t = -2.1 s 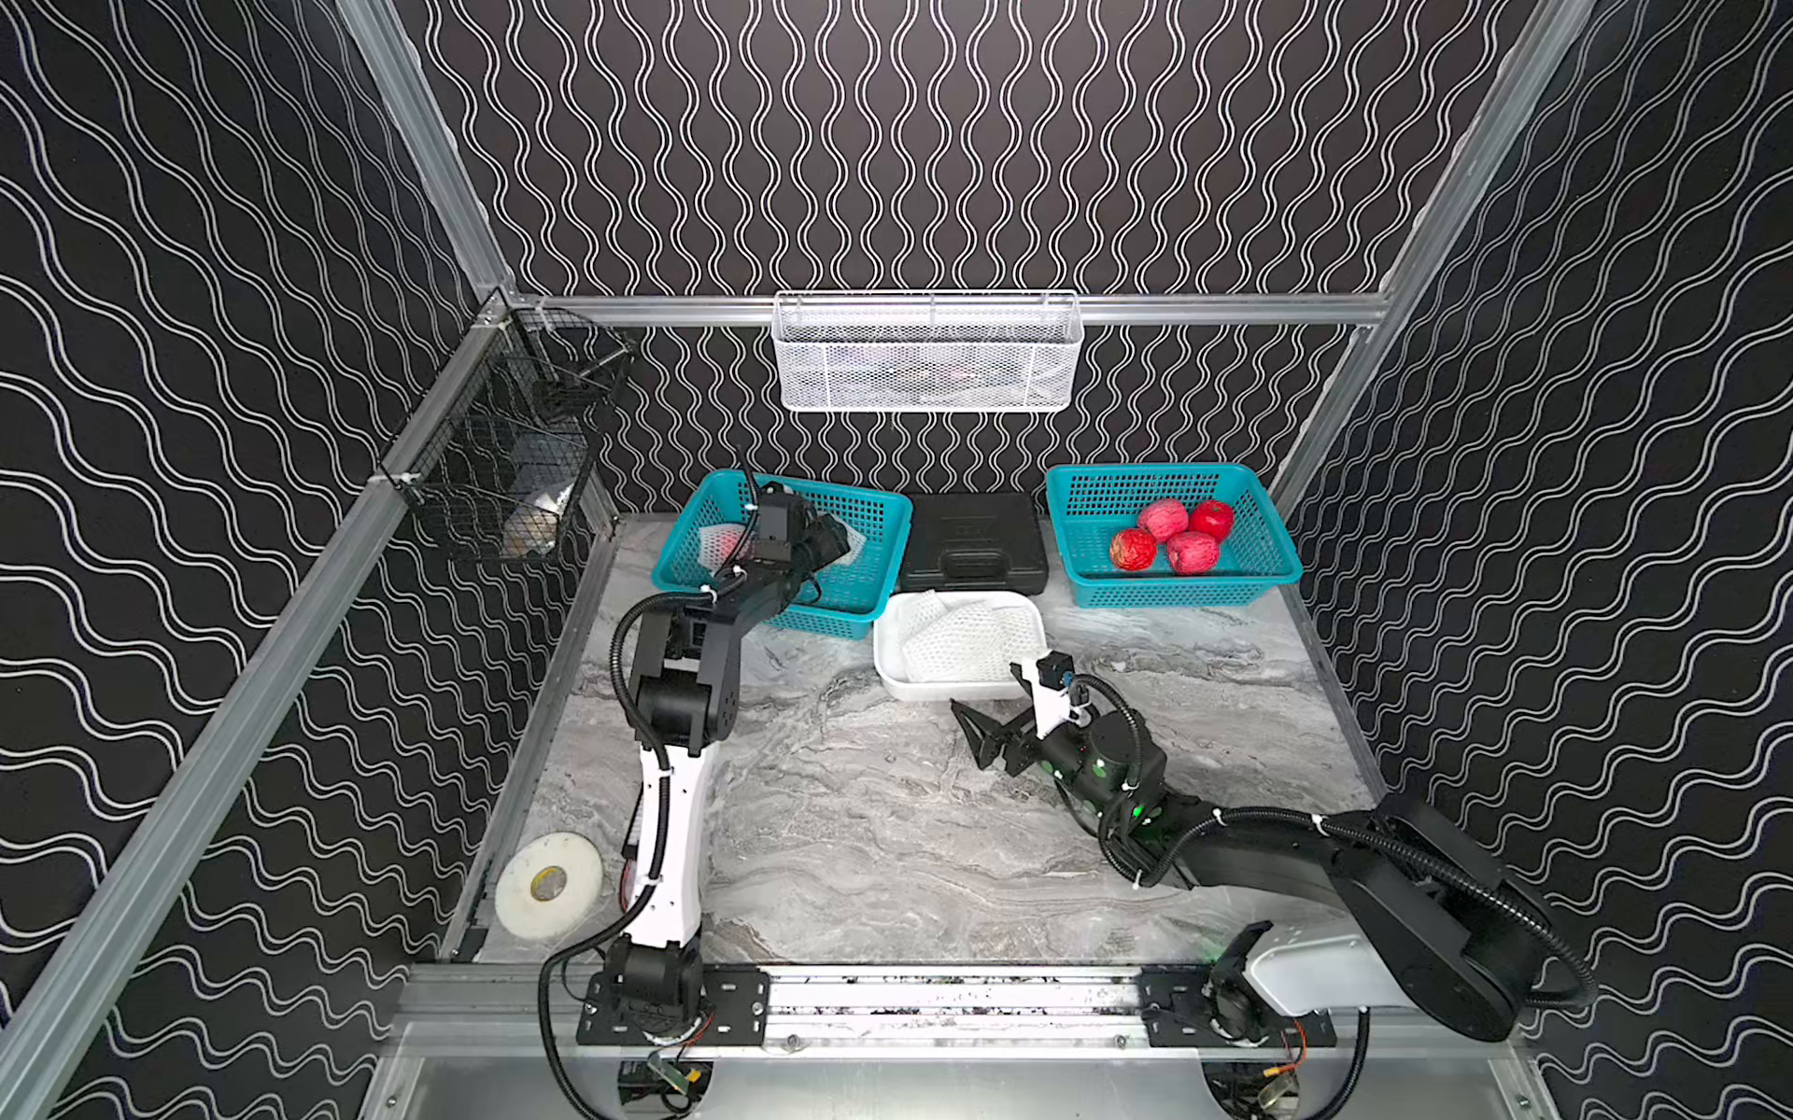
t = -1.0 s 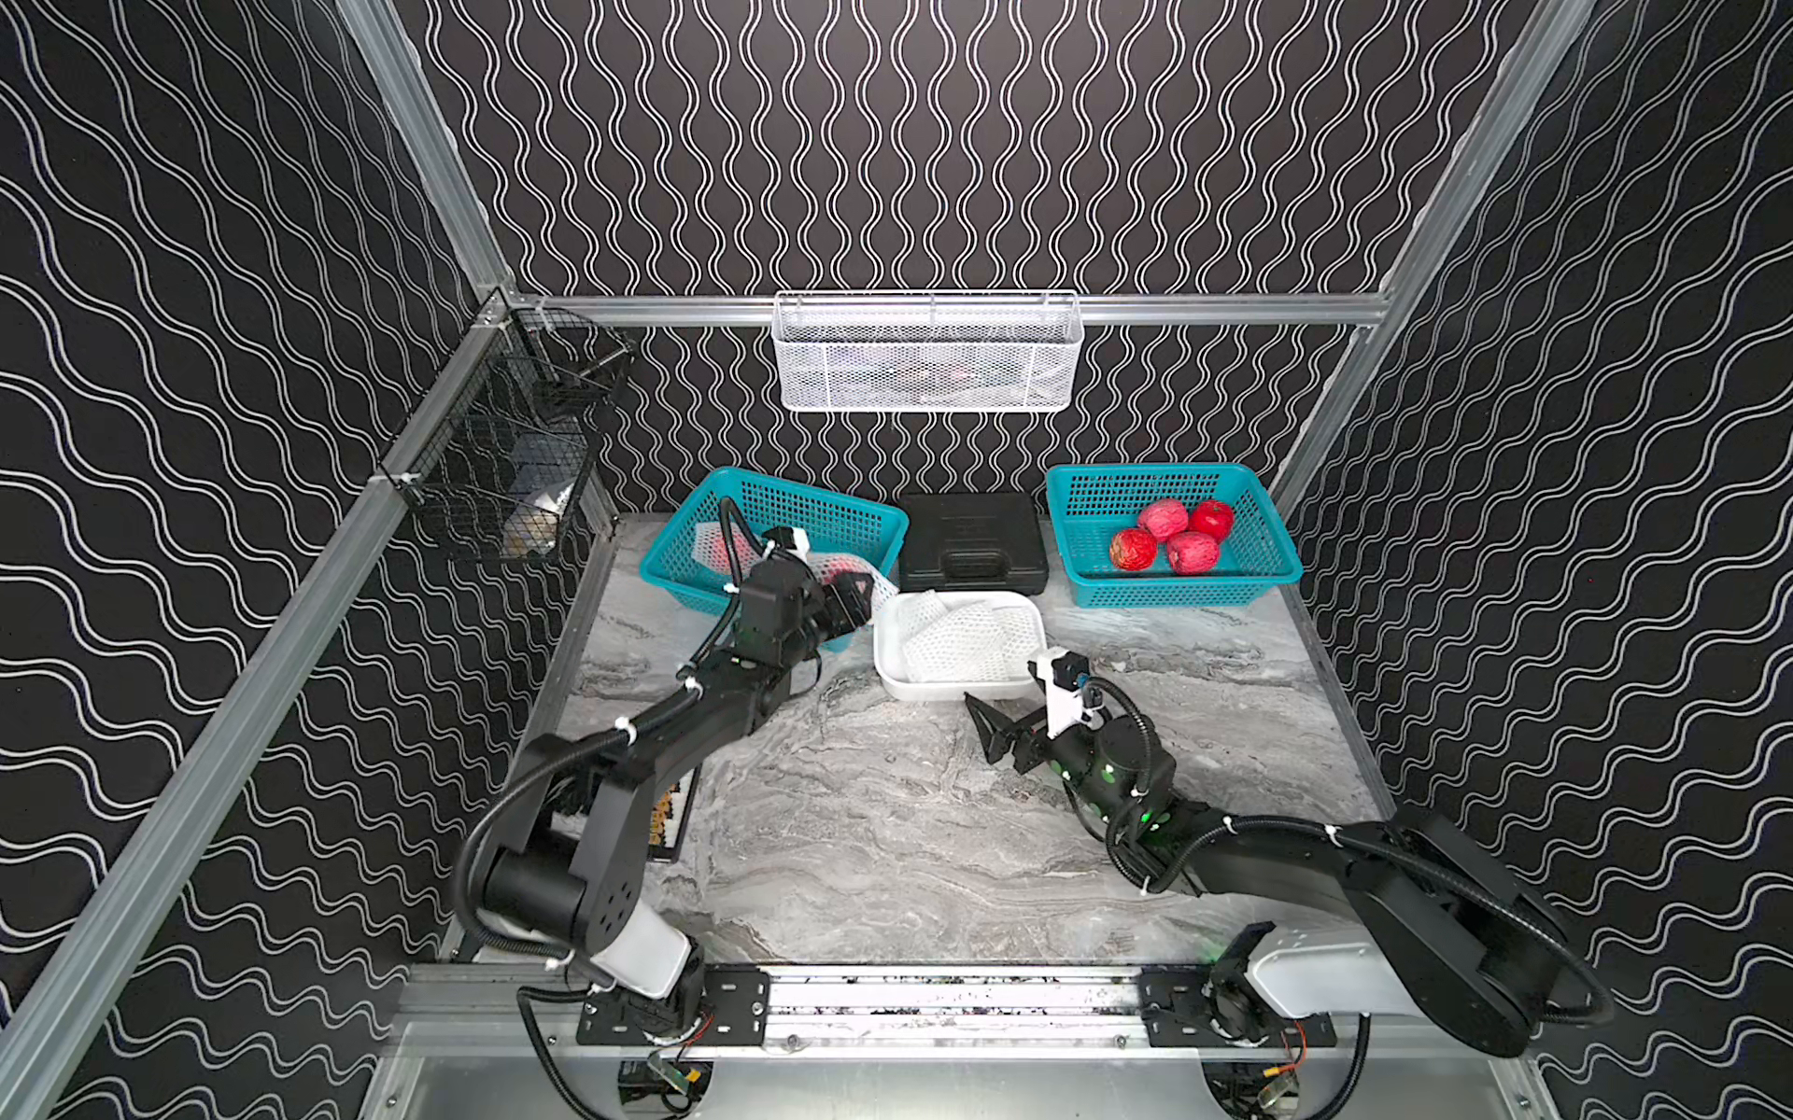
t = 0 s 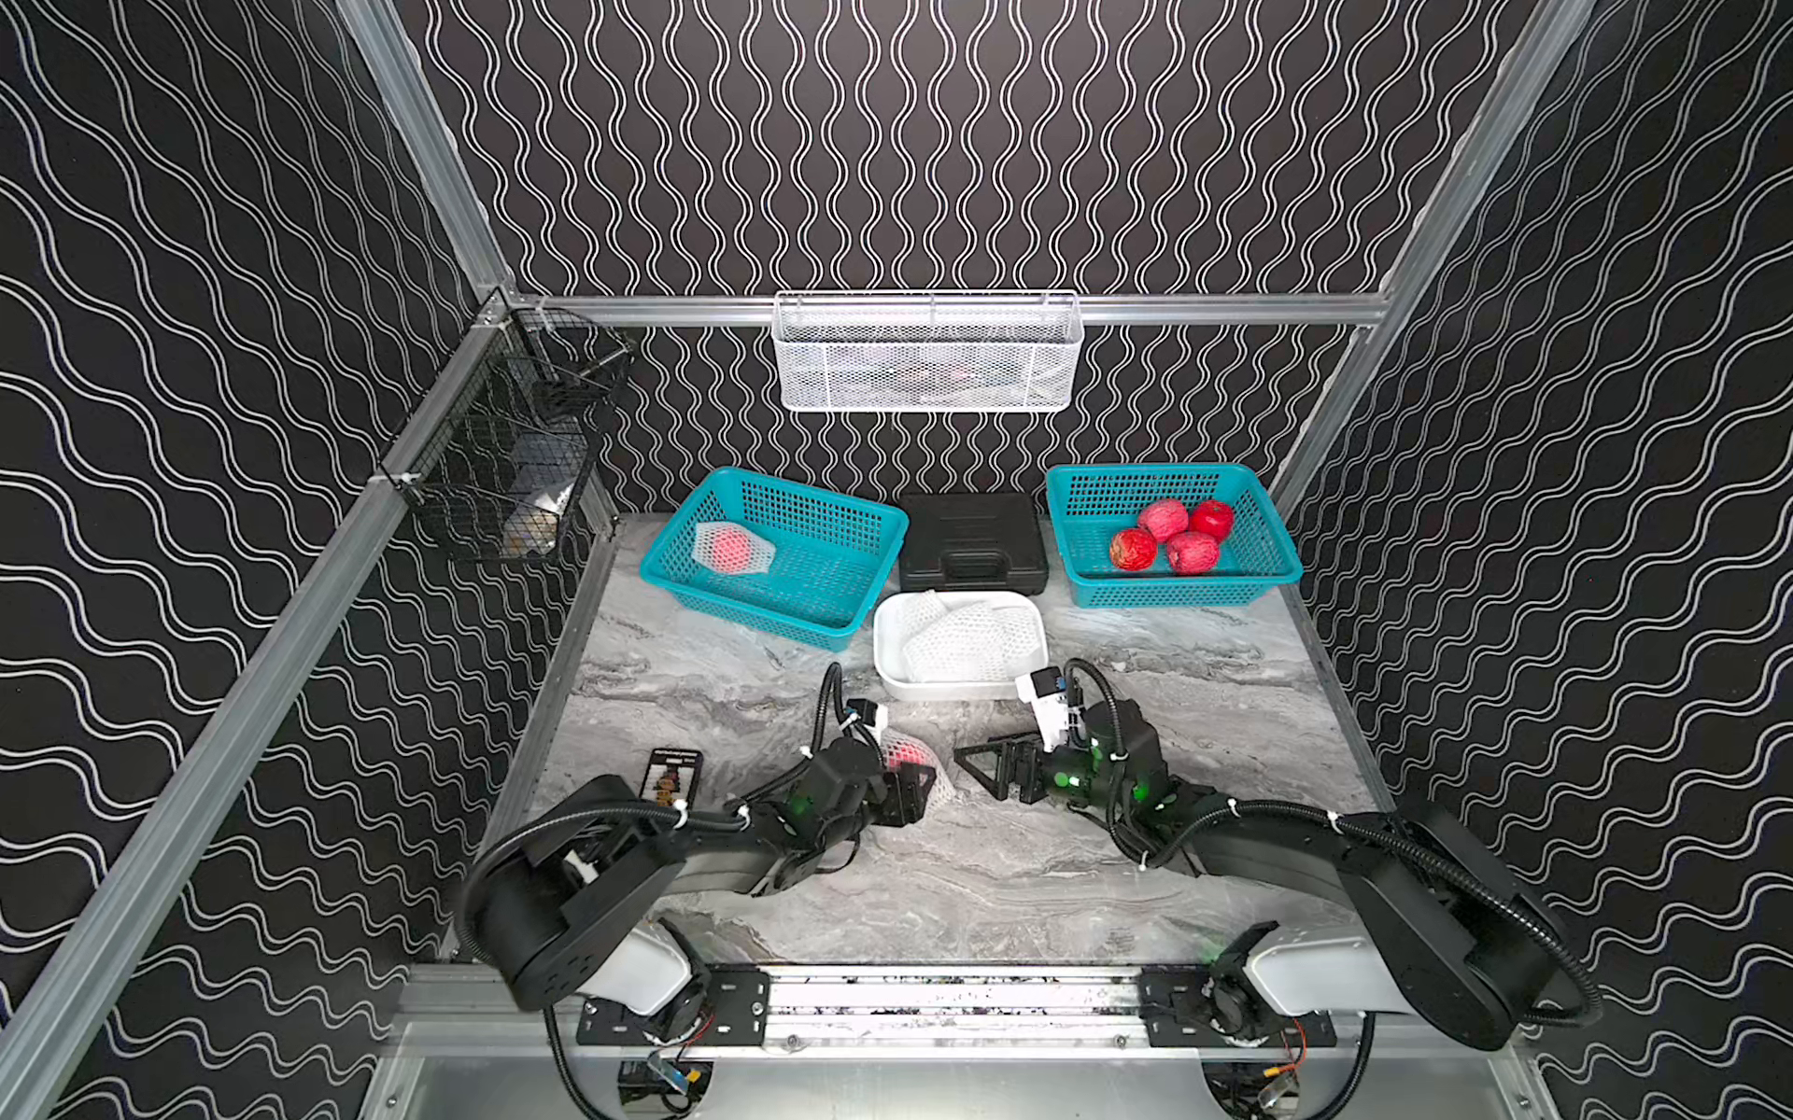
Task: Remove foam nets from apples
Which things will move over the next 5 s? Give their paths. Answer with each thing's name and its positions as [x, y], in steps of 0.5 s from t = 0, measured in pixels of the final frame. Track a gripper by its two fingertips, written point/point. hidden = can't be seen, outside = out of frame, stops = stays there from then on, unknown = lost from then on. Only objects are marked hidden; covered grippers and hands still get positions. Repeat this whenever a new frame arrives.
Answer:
white foam net: [913, 764] [923, 746] [929, 740] [927, 743] [928, 745] [931, 745] [932, 746] [933, 747] [941, 690] [951, 617] [964, 619]
robot's left gripper: [893, 773]/[934, 775] [901, 762]/[958, 765] [862, 746]/[924, 750] [837, 773]/[902, 778] [833, 770]/[898, 773] [832, 769]/[896, 771] [813, 762]/[879, 763] [816, 761]/[881, 763] [820, 755]/[886, 759] [823, 719]/[884, 724] [882, 601]/[929, 605]
robot's right gripper: [957, 755]/[990, 746] [970, 747]/[1006, 748] [955, 775]/[989, 765] [920, 793]/[966, 773] [926, 783]/[959, 769] [936, 771]/[950, 765] [946, 762]/[953, 759] [944, 747]/[951, 744] [949, 739]/[955, 736] [964, 632]/[968, 632] [982, 622]/[989, 626]

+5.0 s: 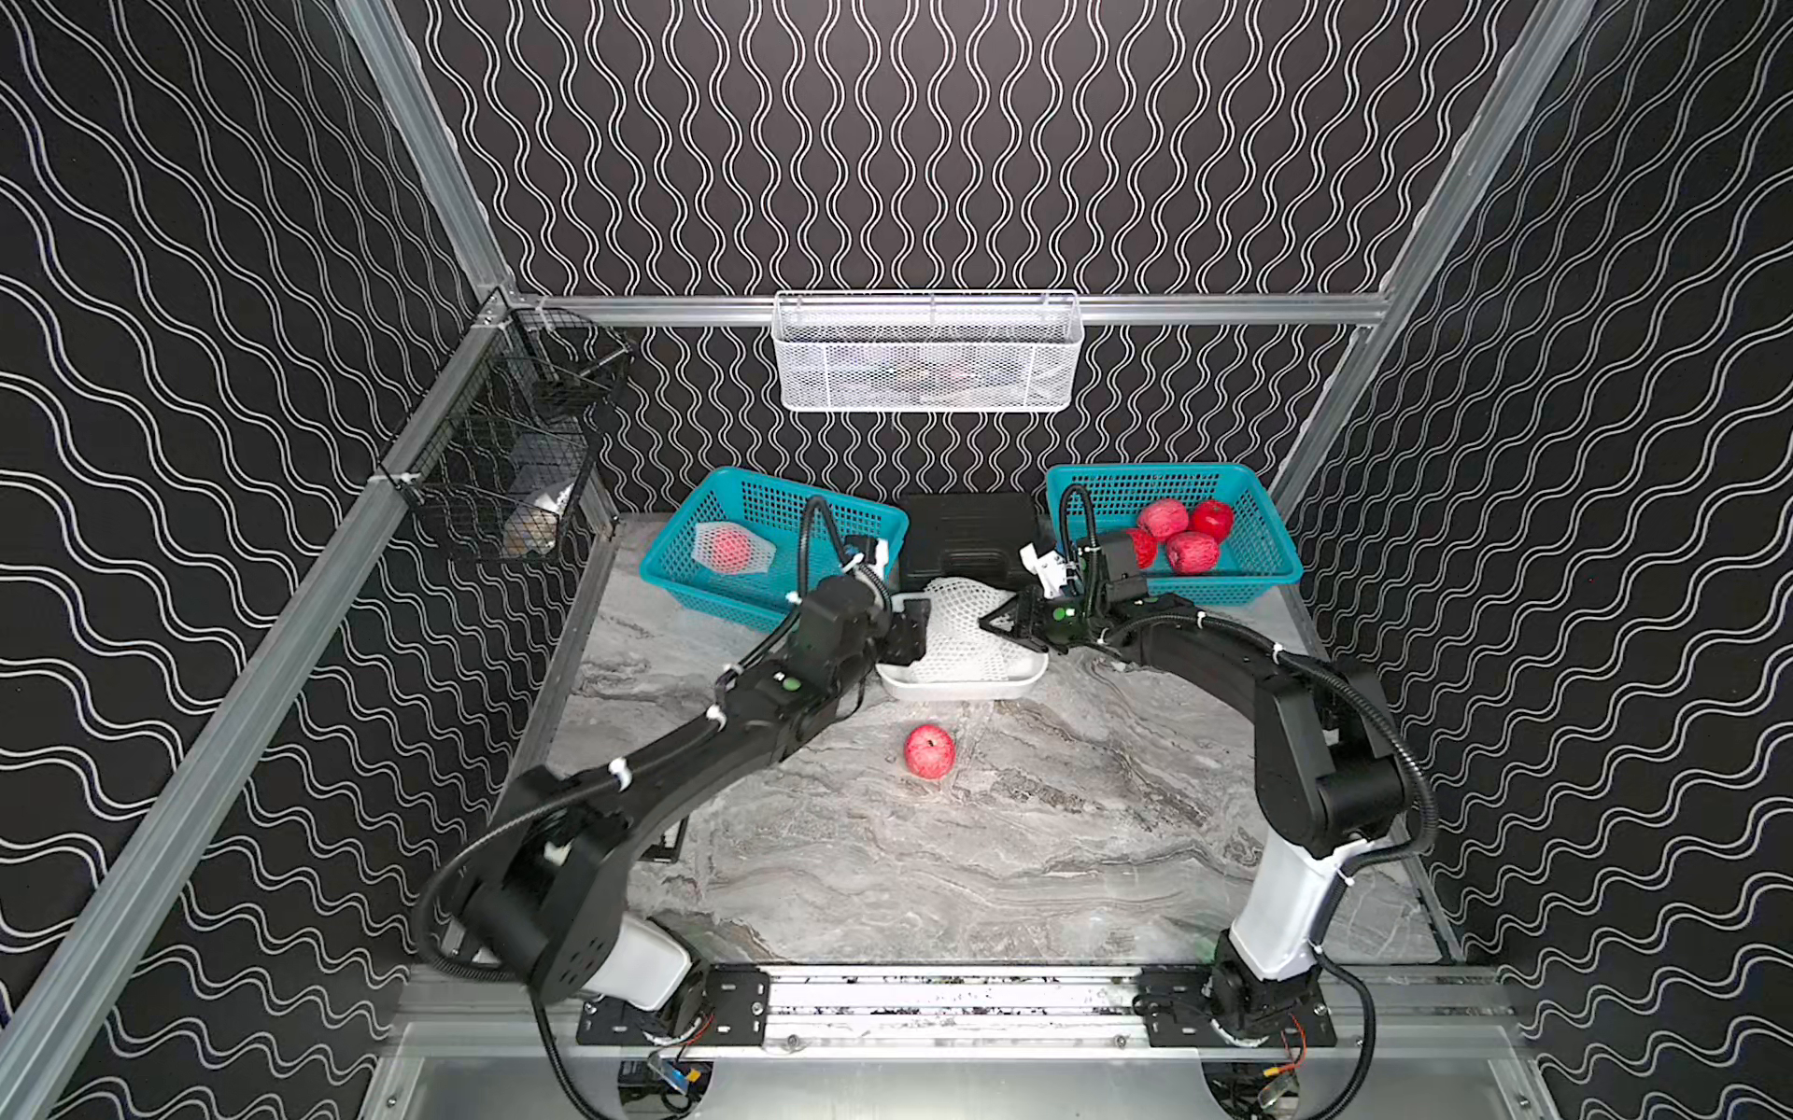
pinkish-red apple: [927, 750] [927, 750] [927, 750] [927, 750] [927, 750] [927, 750] [927, 748] [925, 748] [945, 674] [1099, 555] [1165, 520]
robot's left gripper: [882, 601]/[929, 606] [943, 600]/[988, 613] [943, 620]/[984, 634] [944, 625]/[985, 640] [936, 601]/[987, 619] [897, 604]/[961, 627] [813, 769]/[880, 786] [818, 792]/[883, 809] [838, 745]/[903, 766] [963, 643]/[1025, 677] [967, 645]/[1030, 677]
robot's right gripper: [982, 622]/[989, 626] [993, 647]/[1003, 652] [989, 641]/[1011, 651] [1036, 621]/[1078, 630] [1042, 635]/[1084, 641] [1017, 652]/[1057, 653] [911, 771]/[960, 746] [899, 761]/[942, 740] [912, 706]/[938, 694] [1083, 524]/[1109, 531] [1165, 507]/[1189, 519]

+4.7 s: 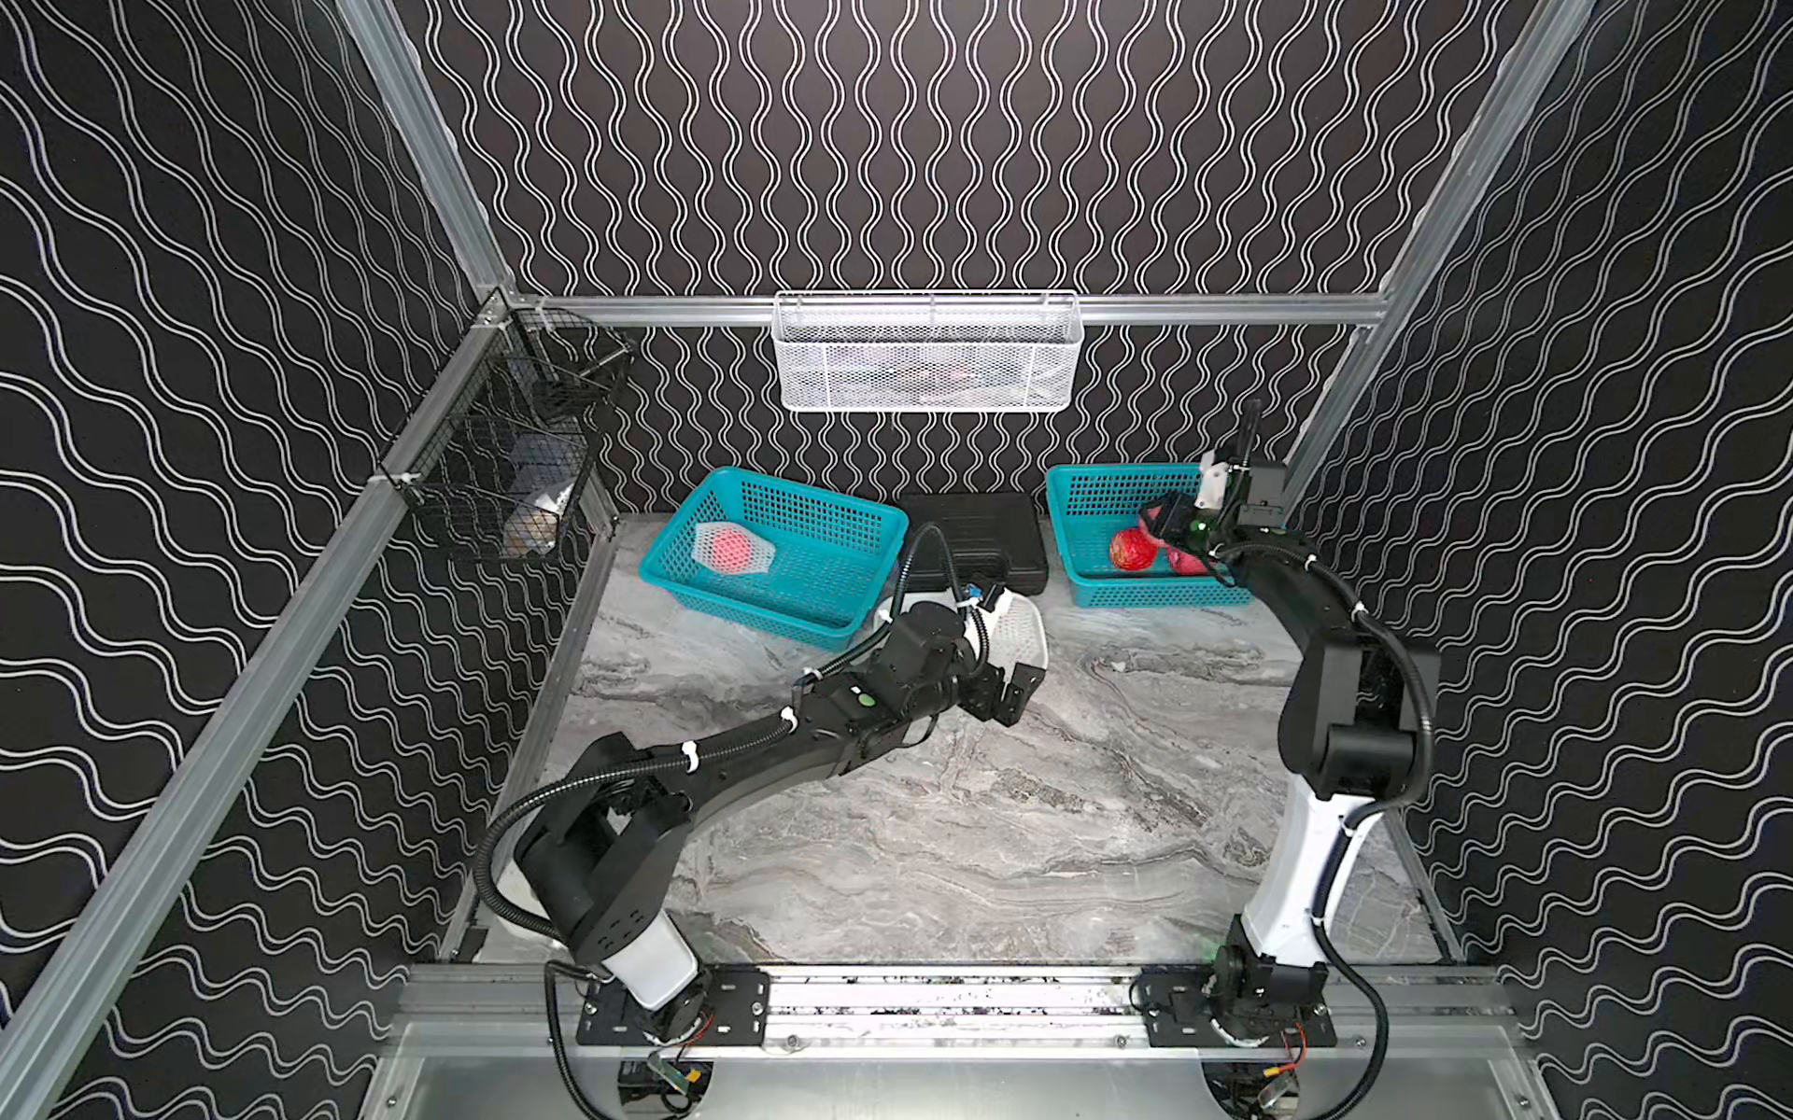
pinkish-red apple: [1163, 518] [1167, 521] [1171, 524] [1156, 543] [1147, 554] stops
deep red apple: [1132, 549] [1132, 549] [1132, 549] [1113, 558] [1096, 559] stops
pinkish-red apple: [1191, 552] [1191, 552] [1191, 552] [1211, 558] [1232, 562] stops
robot's left gripper: [983, 640]/[1043, 675] [962, 645]/[1025, 677] [947, 631]/[1012, 663] [885, 574]/[954, 593] [768, 524]/[837, 524] [715, 534]/[779, 539] [688, 540]/[750, 542] [693, 540]/[753, 540] [701, 542]/[758, 540] stops
robot's right gripper: [1143, 510]/[1168, 522] [1154, 508]/[1193, 526] [1173, 462]/[1227, 485] [1160, 499]/[1190, 528] [1019, 614]/[1058, 616] [988, 694]/[1026, 683] stops

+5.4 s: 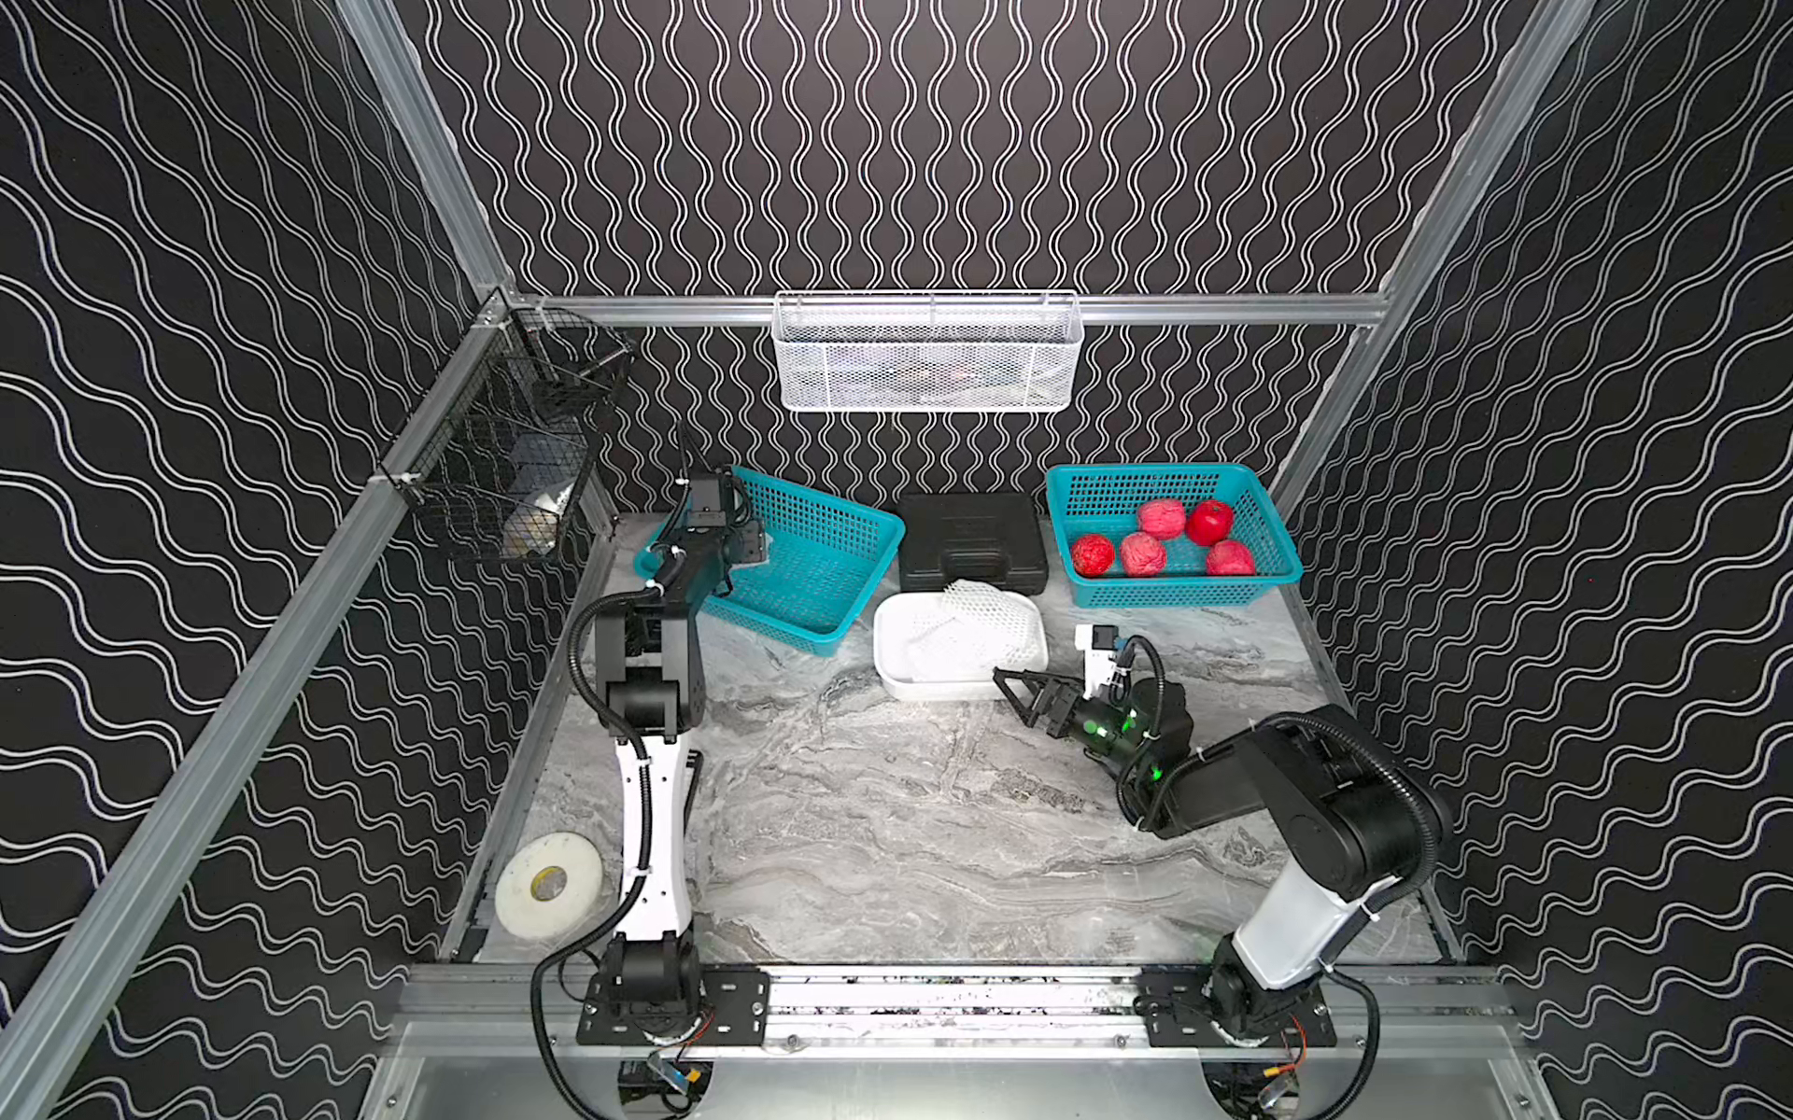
pinkish-red apple: hidden hidden hidden hidden [933, 742] hidden hidden hidden [947, 796] stops
white foam net: [734, 540] [766, 554] [798, 568] [829, 582] [920, 720] [941, 761] [944, 777] [947, 791] stops
robot's left gripper: [713, 538]/[754, 536] [715, 538]/[752, 536] [724, 526]/[764, 526] [795, 576]/[841, 580] [889, 701]/[935, 719] [925, 772]/[966, 798] [930, 770]/[984, 806] [925, 740]/[988, 783] [848, 735]/[915, 759] [796, 757]/[862, 756] [808, 763]/[872, 765]
robot's right gripper: [997, 675]/[1022, 677] [1000, 671]/[1026, 670] [1000, 671]/[1027, 671] [1009, 666]/[1040, 664] [1022, 670]/[1056, 671] [1022, 672]/[1057, 674] [1020, 670]/[1056, 672] [1008, 658]/[1043, 659] [949, 691]/[987, 671] [928, 793]/[978, 751] [940, 833]/[987, 790]

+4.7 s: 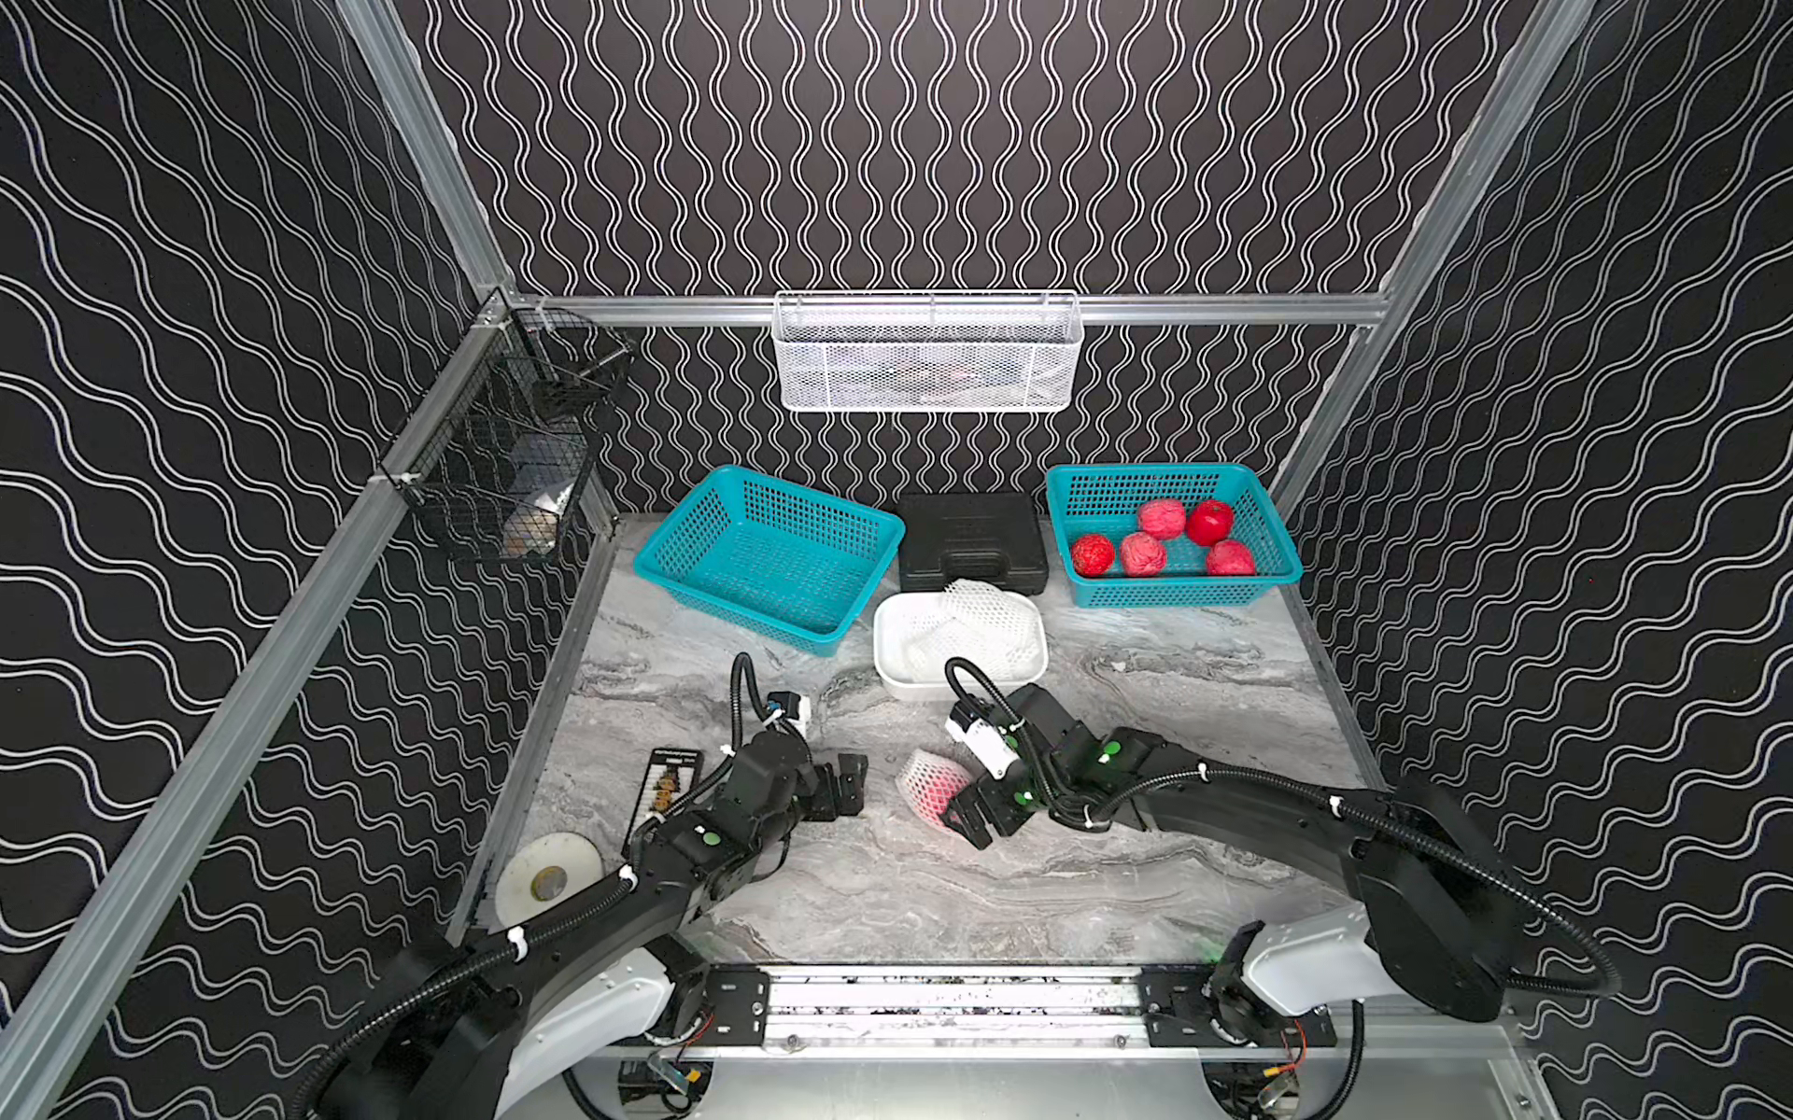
pinkish-red apple: [941, 795] [937, 797] [933, 797] [932, 795] [931, 792] [939, 795] [941, 780] [916, 754] [885, 739] hidden [804, 711]
white foam net: [938, 792] [937, 792] [936, 792] [937, 791] [938, 790] [947, 795] [950, 782] [941, 757] [928, 682] [922, 604] [933, 624]
robot's left gripper: [801, 762]/[866, 762] [810, 762]/[873, 764] [812, 761]/[876, 763] [811, 760]/[875, 763] [811, 763]/[875, 766] [819, 759]/[882, 763] [823, 752]/[886, 756] [823, 749]/[886, 752] [815, 735]/[880, 738] [854, 622]/[905, 628] [905, 597]/[945, 604]
robot's right gripper: [944, 819]/[993, 776] [935, 840]/[981, 798] [948, 824]/[966, 807] [949, 796]/[954, 792] [953, 798]/[960, 792] [960, 795]/[967, 790] [961, 776]/[963, 775] [970, 759]/[972, 758] [968, 690]/[970, 689] [950, 612]/[952, 612] [947, 651]/[950, 652]

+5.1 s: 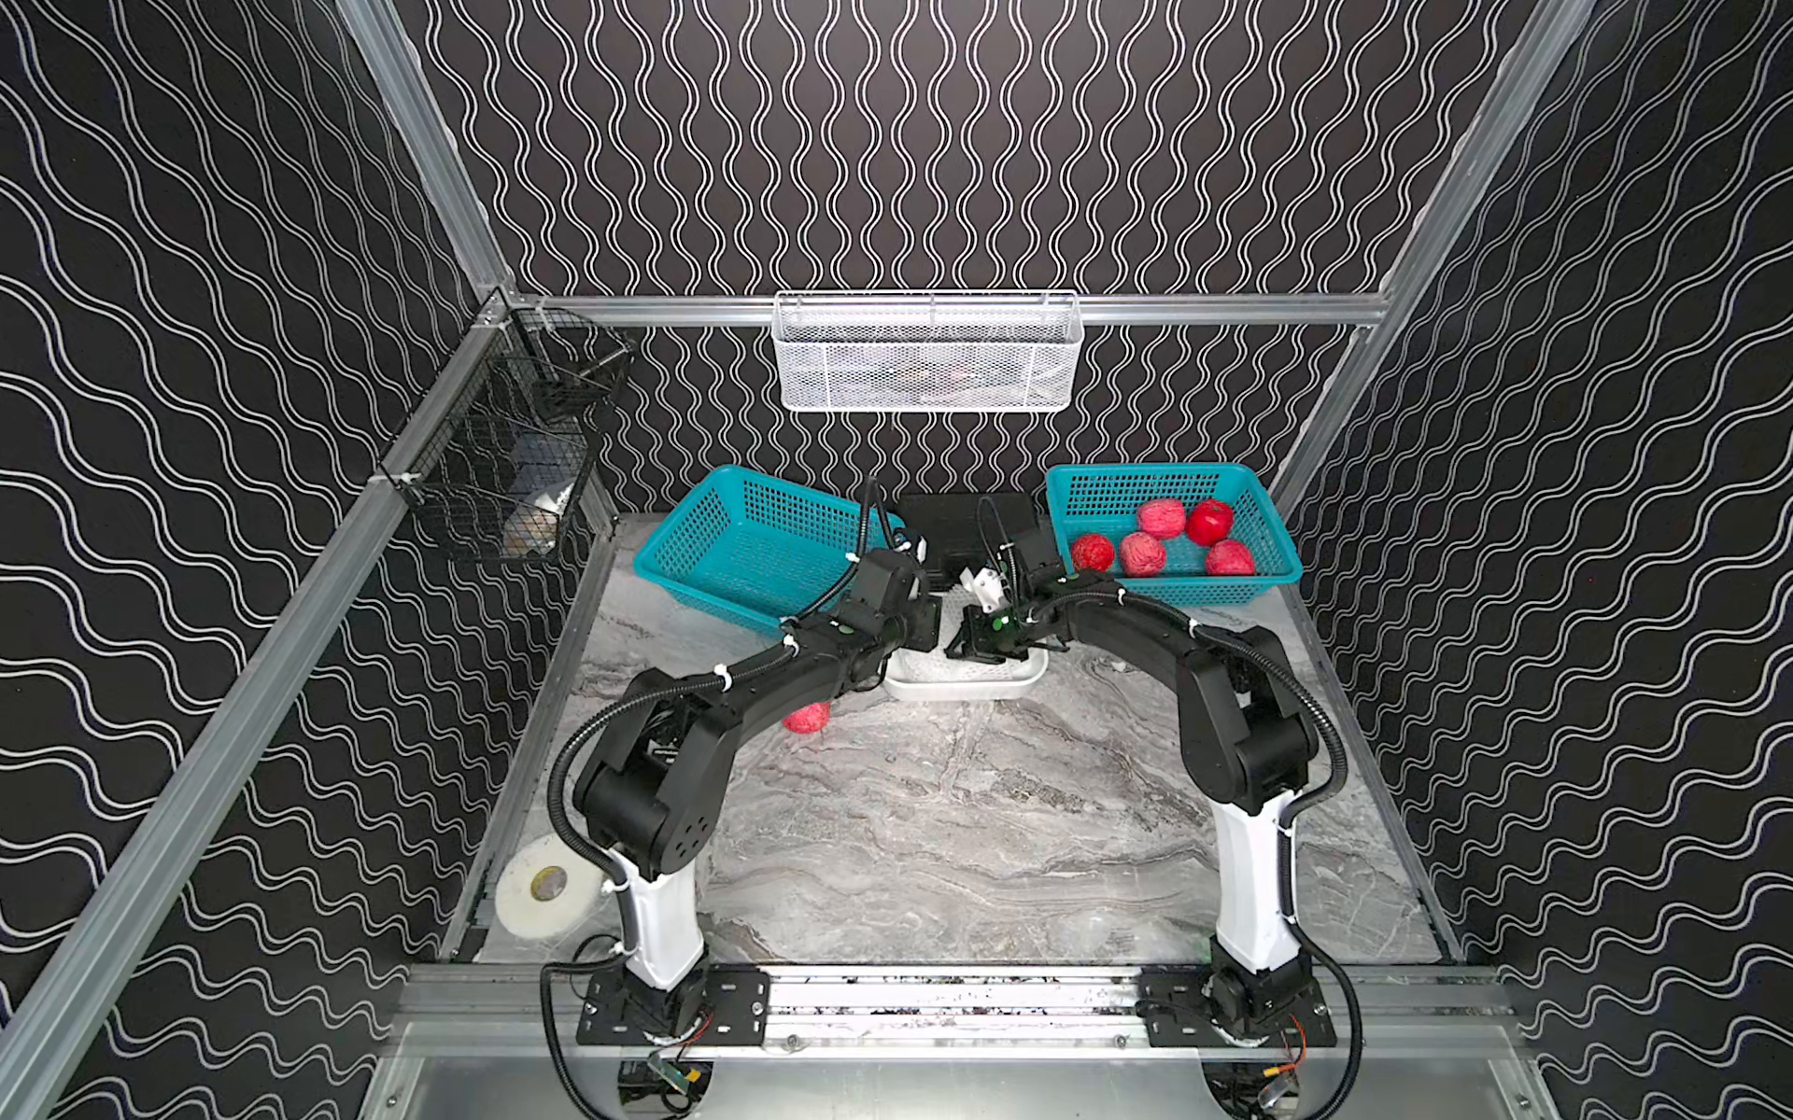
pinkish-red apple: [804, 711] [804, 711] [804, 709] [804, 708] [804, 708] [804, 707] [804, 706] [804, 706] [804, 706] [911, 637] [1019, 567]
robot's left gripper: [904, 601]/[940, 608] [905, 614]/[935, 620] [906, 627]/[939, 635] [899, 620]/[941, 630] [887, 589]/[937, 600] [780, 698]/[850, 699] [757, 780]/[825, 774] [759, 782]/[826, 777] [757, 780]/[824, 775] [755, 776]/[823, 773] [791, 711]/[858, 720]
robot's right gripper: [948, 653]/[951, 654] [939, 639]/[957, 642] [954, 612]/[1000, 608] [1001, 605]/[1047, 606] [1001, 608]/[1043, 599] [867, 680]/[904, 657] [799, 721]/[844, 692] [782, 719]/[830, 688] [787, 720]/[810, 702] [795, 725]/[817, 705] [870, 600]/[893, 587]

